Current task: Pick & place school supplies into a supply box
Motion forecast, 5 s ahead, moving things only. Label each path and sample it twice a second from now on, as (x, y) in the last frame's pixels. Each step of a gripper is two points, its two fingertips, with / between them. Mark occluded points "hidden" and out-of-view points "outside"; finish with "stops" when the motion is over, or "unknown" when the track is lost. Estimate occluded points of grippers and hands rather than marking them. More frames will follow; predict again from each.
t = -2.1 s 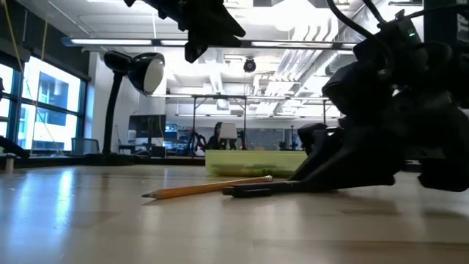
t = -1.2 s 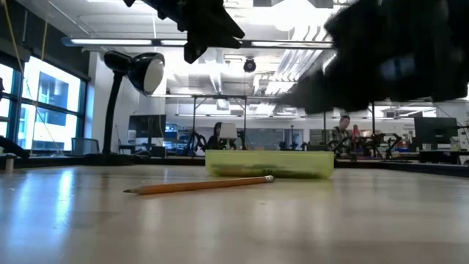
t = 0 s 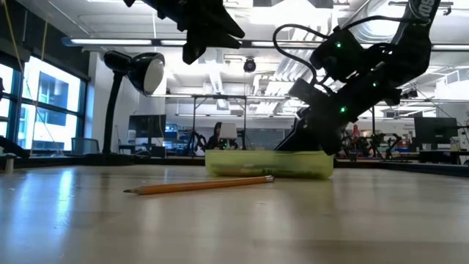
black pen: (283, 156) (286, 173) (286, 173) (286, 173) hidden hidden hidden hidden (286, 173) stops
orange pencil: (199, 186) (199, 186) (199, 186) (199, 186) (211, 186) (207, 188) (210, 186) (233, 146) (258, 118) (287, 144) (279, 143)
robot's left gripper: (240, 46)/(243, 35) (240, 46)/(243, 35) (240, 49)/(243, 39) (240, 47)/(243, 36) (239, 48)/(243, 36) (238, 49)/(242, 38) (238, 50)/(241, 38) (235, 40)/(239, 29) (229, 28)/(232, 17) stops
robot's right gripper: (276, 154)/(276, 152) (261, 115)/(258, 115) (267, 128)/(260, 128) (224, 167)/(214, 164) (227, 199)/(214, 195) (234, 233)/(223, 227) (221, 232)/(220, 231) (207, 161)/(207, 161) (242, 110)/(242, 110) (272, 147)/(272, 147) (266, 142)/(267, 142)

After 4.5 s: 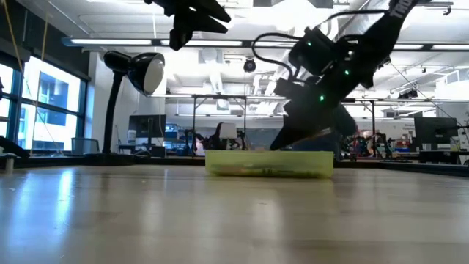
orange pencil: (288, 144) (279, 143) (273, 152) (268, 164) (265, 170) stops
robot's left gripper: (227, 31)/(230, 20) (227, 30)/(231, 19) (227, 31)/(230, 19) (227, 31)/(230, 19) (228, 30)/(231, 19) (234, 47)/(238, 39) (222, 95)/(223, 95) (211, 143)/(211, 143) (218, 153)/(218, 153) (218, 154)/(218, 154) (221, 150)/(221, 150)
robot's right gripper: (273, 147)/(273, 147) (267, 142)/(267, 142) (266, 142)/(266, 142) (257, 125)/(260, 125) (288, 123)/(292, 122) (299, 126)/(299, 126) (301, 132)/(301, 132) (326, 147)/(326, 147) (325, 155)/(325, 156) stops

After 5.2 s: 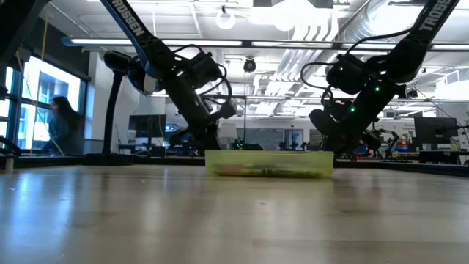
black pen: (286, 173) (286, 173) (286, 173) (283, 172) (282, 173) (281, 173) (280, 173) (284, 174) (285, 175) (288, 177) (295, 179)
translucent green supply box: (269, 164) (269, 164) (269, 164) (267, 164) (265, 162) (265, 159) (264, 157) (269, 147) (267, 138) (268, 134) (273, 131)
robot's left gripper: (222, 150)/(222, 150) (221, 166)/(221, 166) (227, 161)/(227, 161) (226, 162)/(226, 162) (227, 161)/(227, 161) (228, 157)/(228, 157) (226, 145)/(226, 145) (228, 132)/(228, 132) (223, 120)/(223, 120) (221, 106)/(221, 106) (219, 99)/(219, 99)
robot's right gripper: (323, 156)/(323, 156) (323, 157)/(323, 157) (324, 159)/(324, 159) (312, 167)/(312, 167) (310, 160)/(310, 160) (311, 156)/(311, 156) (307, 147)/(307, 147) (311, 128)/(311, 128) (314, 118)/(314, 118) (321, 112)/(321, 112) (334, 106)/(334, 106)

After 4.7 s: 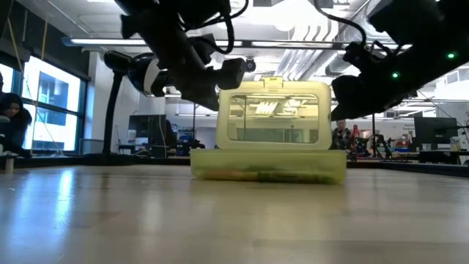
black pen: (289, 177) (299, 180) (310, 181) (315, 182) stops
orange pencil: (265, 174) (272, 175) (281, 177) (286, 178) stops
translucent green supply box: (270, 133) (276, 130) (286, 128) (290, 127) (290, 126) (290, 127) (290, 135) (291, 155) (290, 161) stops
robot's left gripper: (221, 106)/(221, 106) (218, 95)/(218, 95) (220, 94)/(220, 94) (215, 83)/(215, 83) (213, 11)/(213, 11) (270, 63)/(271, 62) (265, 78)/(265, 78) (244, 129)/(244, 129) (251, 137)/(251, 137) (276, 89)/(276, 89) (271, 94)/(271, 94)
robot's right gripper: (327, 116)/(327, 116) (337, 105)/(337, 105) (344, 105)/(344, 105) (350, 103)/(350, 103) (350, 96)/(350, 96) (344, 89)/(344, 89) (343, 89)/(343, 89) (331, 91)/(331, 91) (315, 142)/(315, 142) stops

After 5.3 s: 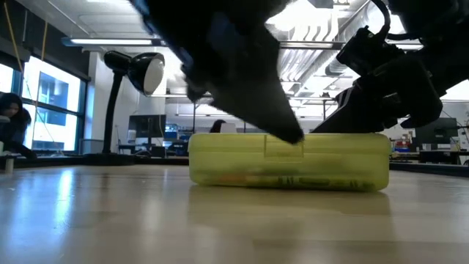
black pen: (317, 183) (316, 183) (314, 182) (314, 181) (319, 180) (320, 180) (324, 180) stops
translucent green supply box: (289, 161) (288, 161) (289, 161) (299, 161) (315, 161) (316, 161) (319, 161) (322, 161) stops
robot's left gripper: (290, 134)/(290, 134) (289, 152)/(289, 152) (282, 161)/(282, 161) (283, 161)/(283, 161) (279, 166)/(279, 166) (265, 158)/(265, 158) (286, 153)/(286, 153) (295, 154)/(295, 154) (295, 152)/(295, 152) (279, 150)/(279, 150) (226, 77)/(228, 77)
robot's right gripper: (312, 142)/(312, 142) (311, 141)/(311, 141) (311, 140)/(311, 140) (313, 141)/(313, 141) (296, 100)/(296, 100) (328, 130)/(328, 130) (327, 152)/(327, 152) (312, 164)/(312, 164) (309, 161)/(309, 161) (309, 156)/(309, 156) (311, 109)/(311, 109)

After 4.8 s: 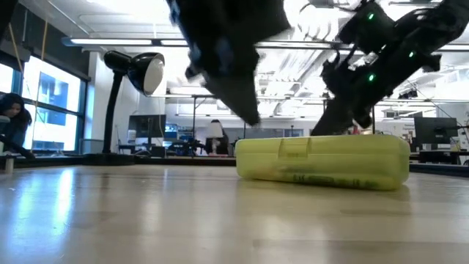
robot's left gripper: (255, 128)/(257, 128) (170, 23)/(171, 23) (112, 32)/(113, 31) (104, 26)/(103, 24) (99, 15)/(97, 12) (103, 20)/(101, 19) (106, 52)/(104, 51) stops
robot's right gripper: (311, 138)/(311, 138) (330, 53)/(330, 53) (387, 22)/(387, 22) outside (416, 5)/(416, 5) (390, 26)/(390, 26) (390, 57)/(390, 57) (373, 63)/(373, 63) stops

